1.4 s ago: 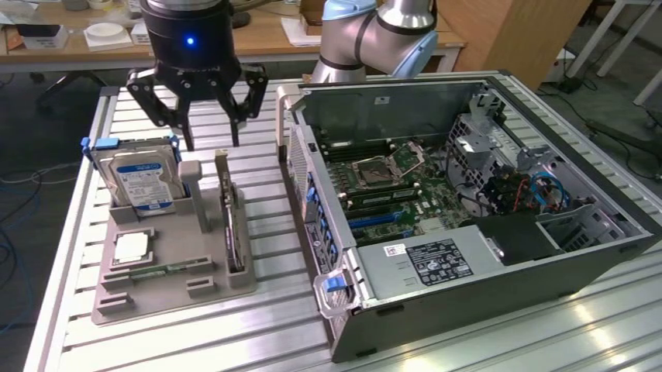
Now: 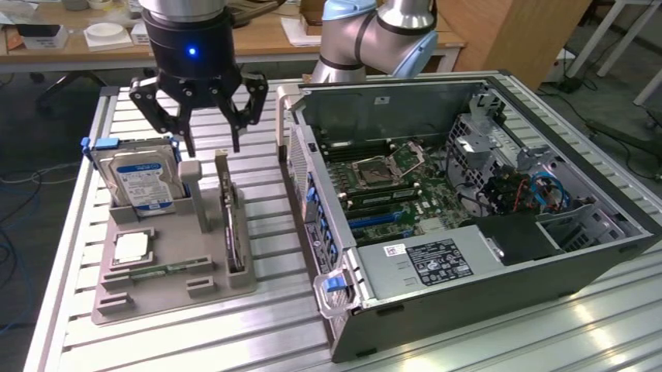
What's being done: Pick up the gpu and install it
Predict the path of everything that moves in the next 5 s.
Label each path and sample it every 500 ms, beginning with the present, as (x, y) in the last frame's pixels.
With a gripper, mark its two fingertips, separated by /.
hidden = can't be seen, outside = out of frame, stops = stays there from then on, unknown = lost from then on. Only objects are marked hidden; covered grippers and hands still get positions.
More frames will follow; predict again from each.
gripper: (235, 152)/(195, 156) (235, 154)/(196, 159) (236, 156)/(196, 161) (236, 159)/(197, 163) (236, 161)/(197, 165) (236, 163)/(198, 167) (237, 164)/(198, 169) (237, 166)/(199, 171) (237, 168)/(199, 172) stops

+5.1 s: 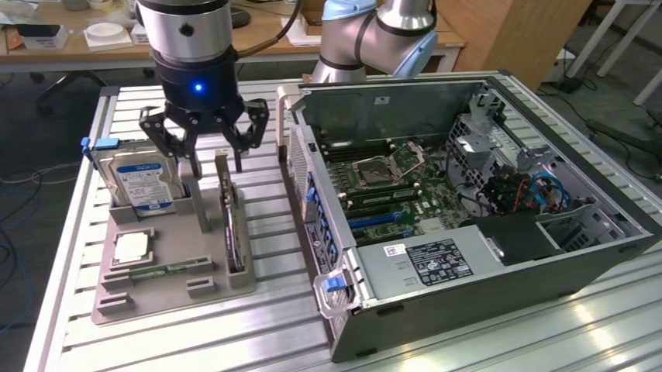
gripper: (238, 172)/(200, 176) (238, 173)/(200, 178) (238, 176)/(201, 180) (238, 178)/(201, 182) (239, 180)/(202, 185) (239, 182)/(202, 187) (239, 183)/(202, 188) (239, 185)/(203, 189) (240, 187)/(203, 192) (240, 191)/(203, 195) (241, 193)/(204, 198)

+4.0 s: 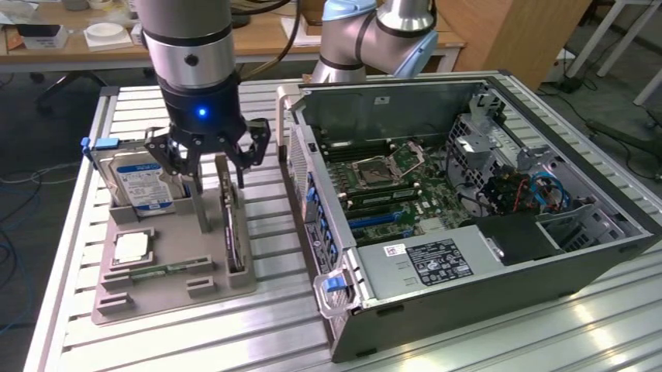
gripper: (240, 187)/(203, 192) (240, 191)/(203, 195) (241, 193)/(204, 198) (241, 196)/(204, 201) (241, 197)/(204, 202) (241, 199)/(205, 204) (242, 200)/(205, 205) (242, 201)/(205, 206) stops

